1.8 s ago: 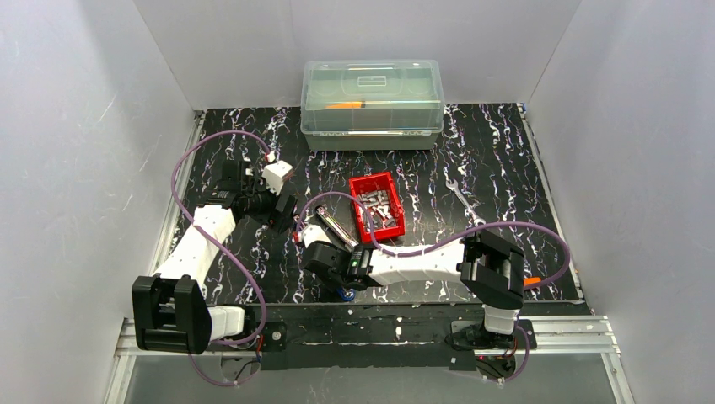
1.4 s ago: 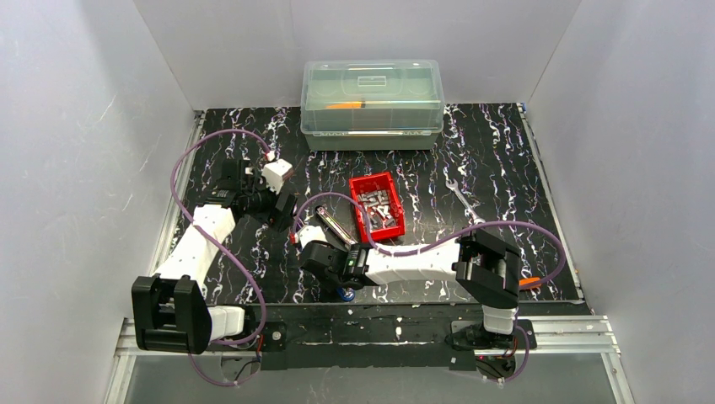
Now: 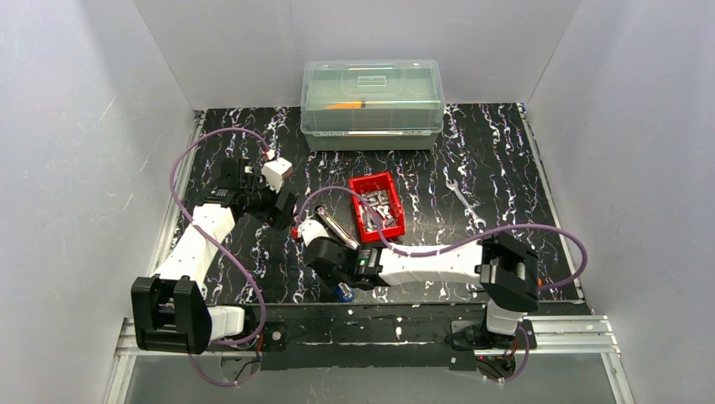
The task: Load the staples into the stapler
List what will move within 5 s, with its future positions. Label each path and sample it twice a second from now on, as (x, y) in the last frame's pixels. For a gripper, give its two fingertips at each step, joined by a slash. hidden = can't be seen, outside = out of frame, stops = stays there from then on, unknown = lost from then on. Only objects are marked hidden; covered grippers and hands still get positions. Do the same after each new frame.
right gripper: (326, 277)/(332, 270) (332, 279)/(338, 272) (337, 280)/(343, 274) (338, 281)/(344, 274) stops

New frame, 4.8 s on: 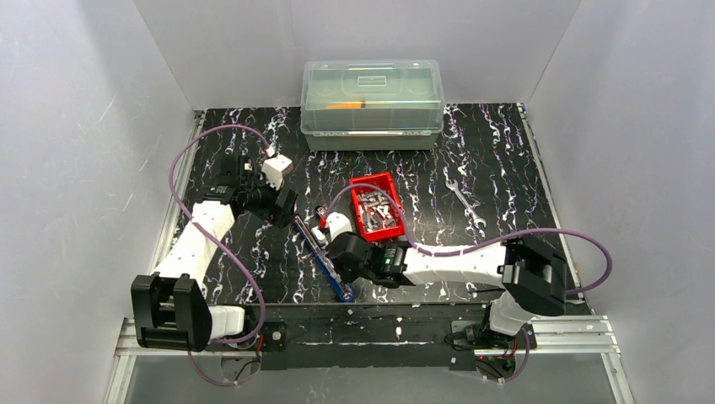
left gripper: (279, 227)/(292, 209) (280, 228)/(293, 210) (279, 234)/(295, 217) (278, 234)/(295, 219) (275, 232)/(294, 223) (288, 225)/(299, 219) (286, 226)/(297, 219) (272, 228)/(284, 223) (275, 235)/(284, 228) (285, 237)/(294, 231) (291, 239)/(299, 232)
right gripper: (343, 279)/(349, 272) (344, 282)/(350, 276) (348, 277)/(355, 271) (341, 302)/(359, 293) (347, 300)/(360, 292) (348, 298)/(362, 290) (347, 293)/(361, 287) (346, 292)/(358, 284) (346, 292)/(357, 284) (347, 292)/(358, 285) (343, 288)/(355, 279)

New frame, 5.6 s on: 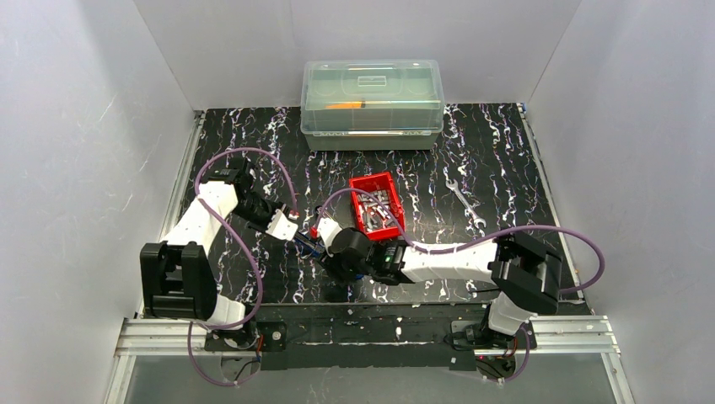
blue stapler: (325, 254) (326, 254) (326, 253) (326, 253) (325, 254) (316, 256) (305, 256) (305, 256) (307, 258) stops
left gripper: (297, 241)/(304, 233) (297, 241)/(304, 233) (297, 241)/(304, 233) (297, 241)/(304, 233) (296, 242)/(302, 234) (288, 247)/(293, 238) (278, 250)/(283, 241) stops
right gripper: (336, 280)/(349, 270) (343, 278)/(354, 268) (345, 275)/(355, 265) (342, 269)/(351, 261) (339, 262)/(348, 254) (341, 267)/(350, 258) (341, 270)/(350, 262) (338, 262)/(346, 254) (337, 262)/(345, 255) (336, 263)/(344, 258) (328, 266)/(337, 261)

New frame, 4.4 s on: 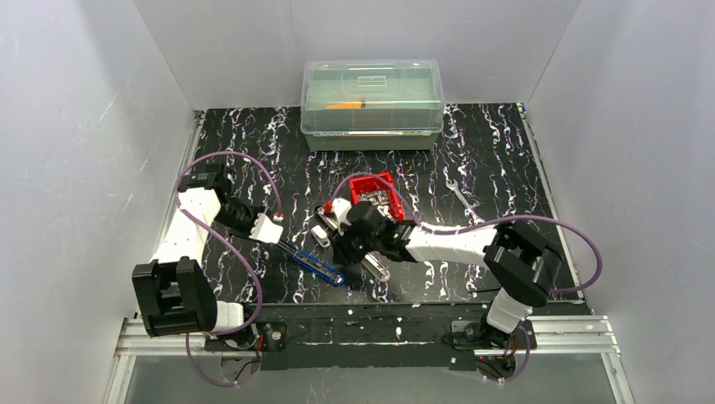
right gripper: (337, 262)/(345, 257) (329, 266)/(338, 261) (327, 267)/(336, 262) (325, 263)/(334, 258) (326, 257)/(335, 253) (360, 254)/(367, 250) (400, 267)/(408, 263) (403, 276)/(411, 271) (405, 274)/(413, 269) (407, 270)/(414, 266) (407, 267)/(414, 263)

